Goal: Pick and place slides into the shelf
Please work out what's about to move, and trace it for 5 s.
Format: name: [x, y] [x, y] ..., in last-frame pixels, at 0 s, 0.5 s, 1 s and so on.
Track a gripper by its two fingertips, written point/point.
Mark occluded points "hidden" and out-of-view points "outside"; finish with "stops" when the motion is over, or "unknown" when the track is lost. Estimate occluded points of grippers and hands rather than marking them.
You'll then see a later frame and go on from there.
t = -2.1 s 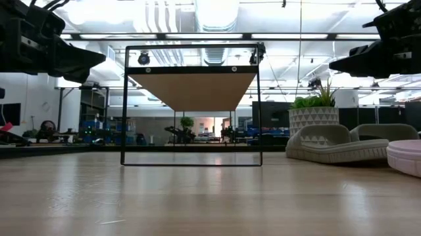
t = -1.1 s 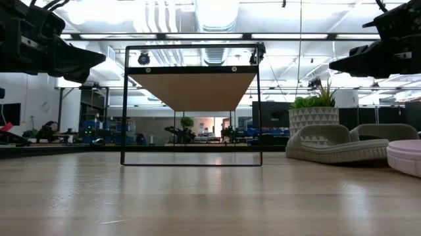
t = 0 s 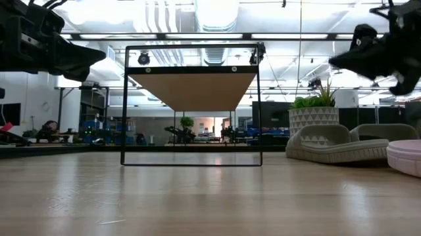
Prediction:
grey slide sandal: [337, 146] [337, 146] [337, 146] [337, 146] [337, 146] [337, 146] [337, 146] [337, 146] [337, 146] [331, 129] [325, 112]
robot's left gripper: [104, 59]/[104, 59] [104, 40]/[104, 40] [115, 41]/[113, 38] [118, 29]/[114, 22] [119, 31]/[115, 24] [121, 34]/[117, 27] stops
robot's right gripper: [329, 60]/[329, 60] outside [326, 28]/[326, 29] outside [274, 43]/[269, 48] [314, 87]/[305, 83] [320, 121]/[314, 112] [319, 133]/[312, 121] [315, 137]/[311, 126] [313, 131]/[313, 131] [299, 104]/[299, 104]

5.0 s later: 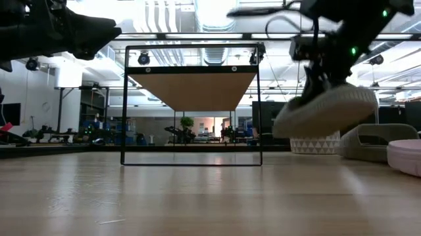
grey slide sandal: [325, 112] [312, 41] [250, 3] [260, 4] [251, 3] [256, 4] [260, 4] [262, 5] [257, 8] [253, 12] [251, 15]
robot's left gripper: [122, 35]/[118, 29] [122, 35]/[118, 29] [122, 35]/[118, 29] outside outside outside outside [206, 2]/[206, 2] [193, 9]/[193, 10] stops
robot's right gripper: [299, 104]/[299, 104] [291, 42]/[291, 42] outside outside outside outside outside outside outside outside outside

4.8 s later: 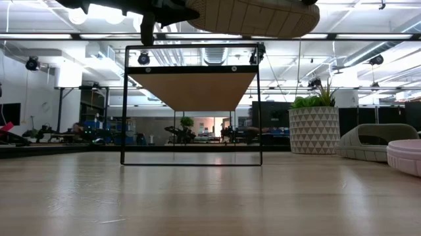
grey slide sandal: [252, 14] [250, 15] [239, 18] [228, 29] [216, 39] [207, 45] [205, 46] [204, 49] [205, 52] [207, 52] [201, 50]
robot's left gripper: [194, 10]/[194, 11] [193, 8]/[193, 9] outside outside outside stops
robot's right gripper: outside outside outside [211, 2]/[211, 2] [197, 26]/[197, 26] [188, 25]/[188, 25] [188, 31]/[188, 31] [187, 32]/[187, 32] [188, 37]/[188, 37] [189, 39]/[189, 39] [188, 37]/[186, 34]

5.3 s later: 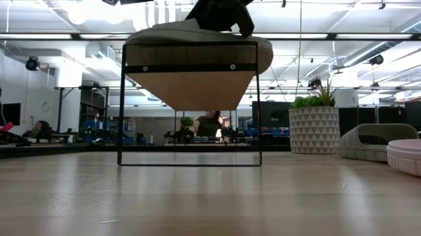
grey slide sandal: [198, 49] [198, 49] [198, 49] [198, 49] [198, 49] [198, 49] [199, 49] [205, 48] [209, 50] [209, 53] [209, 55]
robot's left gripper: outside outside outside [151, 0]/outside [152, 3]/outside stops
robot's right gripper: [187, 32]/[184, 26] [195, 35]/[191, 27] [231, 7]/[226, 3] [274, 24]/[264, 24] [270, 44]/[261, 39] [266, 57]/[255, 50] [259, 58]/[255, 54] [262, 49]/[260, 47] [271, 55]/[271, 53] [270, 63]/[269, 60] [269, 66]/[265, 58]

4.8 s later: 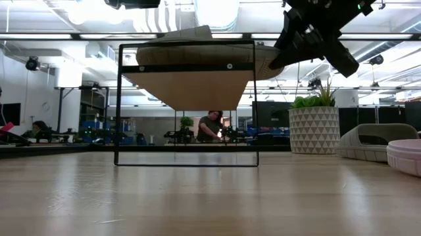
grey slide sandal: [210, 54] [208, 56] [208, 57] [208, 57] [208, 57] [208, 57] [208, 57] [208, 57] [207, 56] [205, 52] [199, 46]
robot's right gripper: [270, 65]/[268, 61] [269, 66]/[262, 53] [256, 27]/[247, 17] [221, 30]/[213, 22] [210, 32]/[203, 25] [206, 26]/[201, 20] [199, 12]/[192, 8] [209, 36]/[200, 32] [197, 37]/[192, 33] [192, 32]/[192, 32] [186, 26]/[185, 26]

